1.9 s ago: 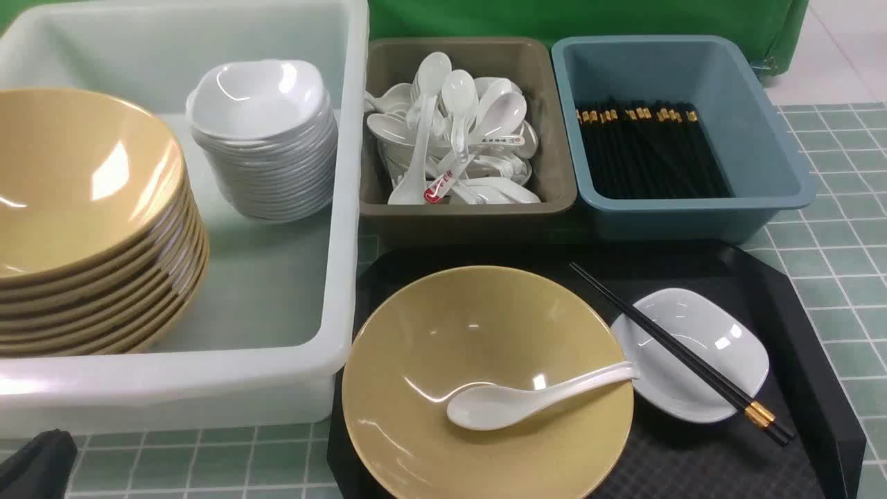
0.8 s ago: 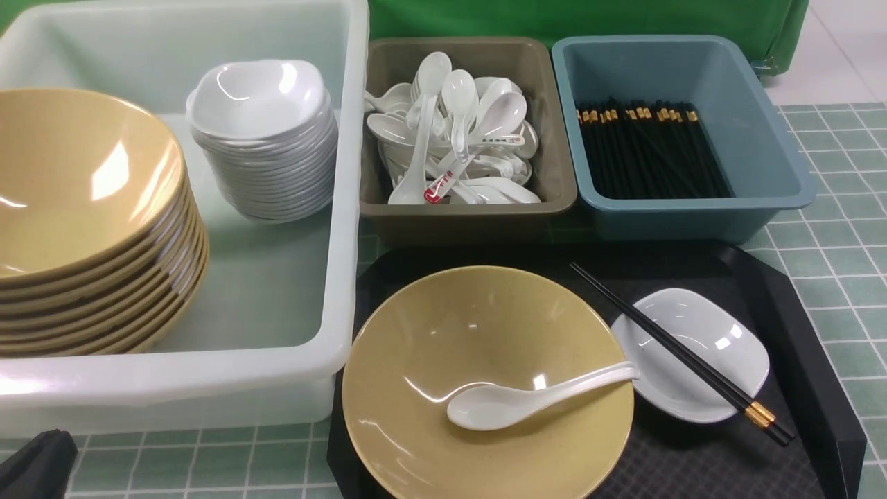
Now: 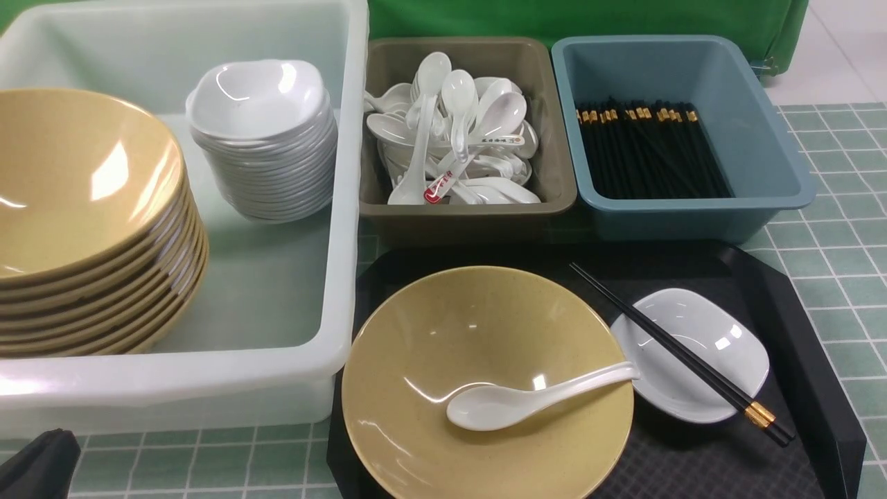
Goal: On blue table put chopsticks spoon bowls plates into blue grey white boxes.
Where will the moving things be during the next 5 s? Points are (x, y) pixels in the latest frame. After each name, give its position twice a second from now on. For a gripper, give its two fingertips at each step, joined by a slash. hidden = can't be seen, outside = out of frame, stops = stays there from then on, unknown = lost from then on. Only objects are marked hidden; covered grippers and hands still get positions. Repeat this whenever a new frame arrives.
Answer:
black chopsticks with gold bands: (683, 355) (683, 355) (683, 355) (683, 355) (683, 355) (683, 355) (682, 296) (681, 198) (679, 100) (660, 150) hidden
robot's left gripper: (68, 445)/(68, 445) (96, 410)/(96, 410) (91, 401)/(91, 401) (108, 300)/(108, 300) (218, 308)/(218, 308) (382, 317)/(382, 317) (385, 312)/(385, 312) (503, 82)/(503, 82) (523, 35)/(523, 35) (273, 202)/(273, 202) (263, 370)/(263, 370)
robot's right gripper: outside outside outside outside (758, 354)/(761, 350) (665, 373)/(694, 339) (684, 374)/(694, 363) (714, 113)/(732, 107) (663, 101)/(682, 101) (612, 185)/(653, 151) (557, 410)/(550, 347)

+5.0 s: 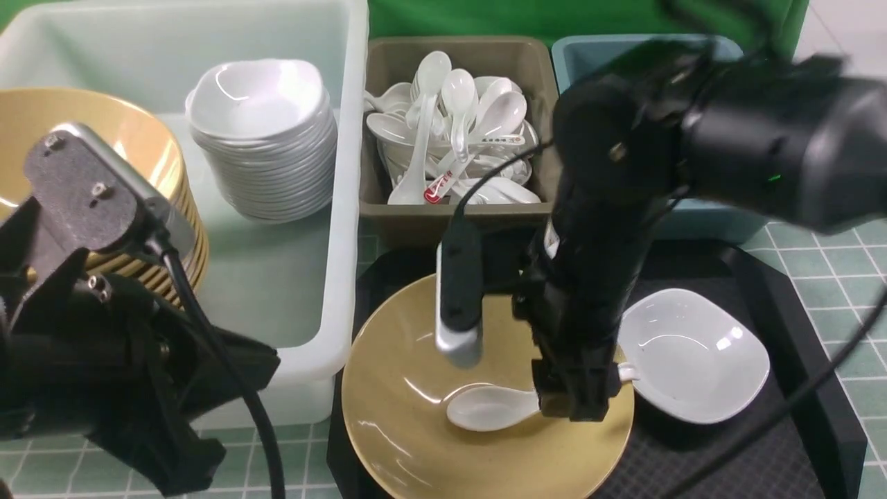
white soup spoon: (532, 398) (506, 327) (482, 58) (499, 125) (499, 125) (499, 125) (499, 125) (499, 125) (499, 125) (499, 125) hidden
large tan bowl: (488, 385) (488, 385) (488, 385) (488, 385) (488, 385) (511, 381) (394, 319) (184, 219) (58, 162) stops
robot's left gripper: (263, 370)/(263, 370) (271, 312)/(271, 312) (201, 132)/(201, 132) (305, 184)/(310, 187) (440, 231)/(475, 272) (437, 301)/(456, 318) (413, 159)/(415, 160) outside outside outside/(47, 13) (514, 268)/(564, 299)
robot's right gripper: (557, 410)/(550, 347) (548, 415)/(543, 393) (486, 93)/(500, 75) (471, 89)/(523, 58) (626, 78)/(631, 73) (699, 180)/(702, 176) (581, 129)/(583, 124) (439, 127)/(441, 119) (439, 135)/(441, 126) (520, 157)/(522, 149) (859, 337)/(863, 331)

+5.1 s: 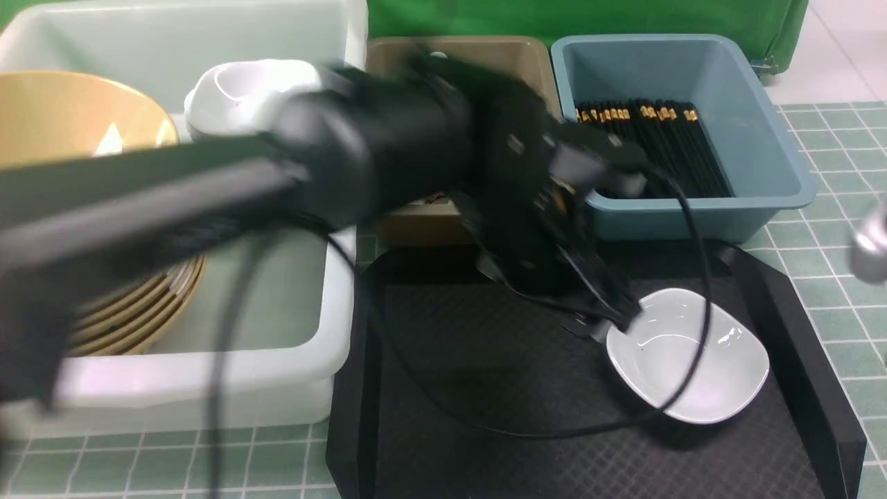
small white dish: (690, 355) (690, 355) (595, 211) (258, 39) (263, 67) (254, 91) stops
robot's left gripper: (550, 295)/(598, 327) (620, 337)/(655, 354) (563, 182)/(564, 183) outside (214, 54)/(226, 53) outside (64, 58)/(66, 59) (11, 338)/(11, 338) (14, 386)/(14, 386) (41, 415)/(41, 415) (43, 416)/(43, 416)
robot's right gripper: outside outside (800, 260)/(805, 255) (433, 128)/(436, 122) (433, 138)/(437, 132) (456, 147)/(459, 140) (575, 258)/(579, 248) (756, 300)/(763, 287) (824, 296)/(833, 280) (807, 317)/(816, 301) outside

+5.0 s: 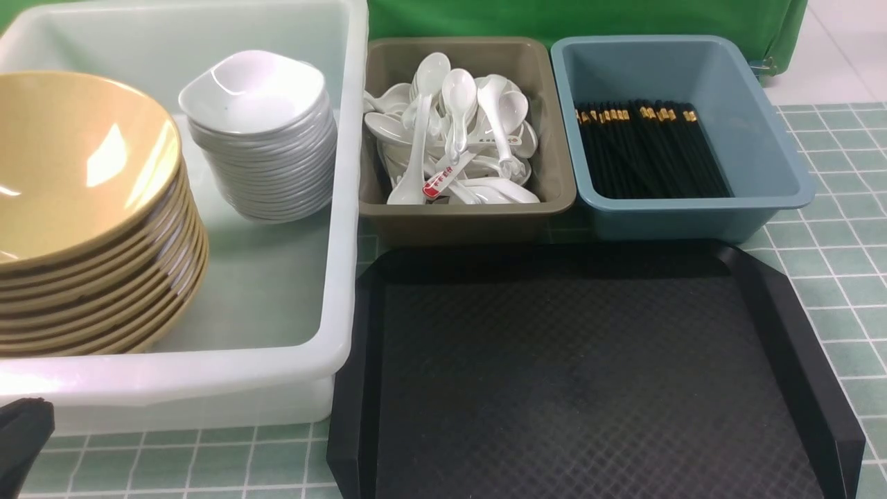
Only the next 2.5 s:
robot's left gripper: (43, 416)/(43, 416) (42, 416)/(43, 416) (42, 415)/(42, 415) (30, 383)/(30, 383) (54, 445)/(55, 445) (55, 446)/(55, 446)

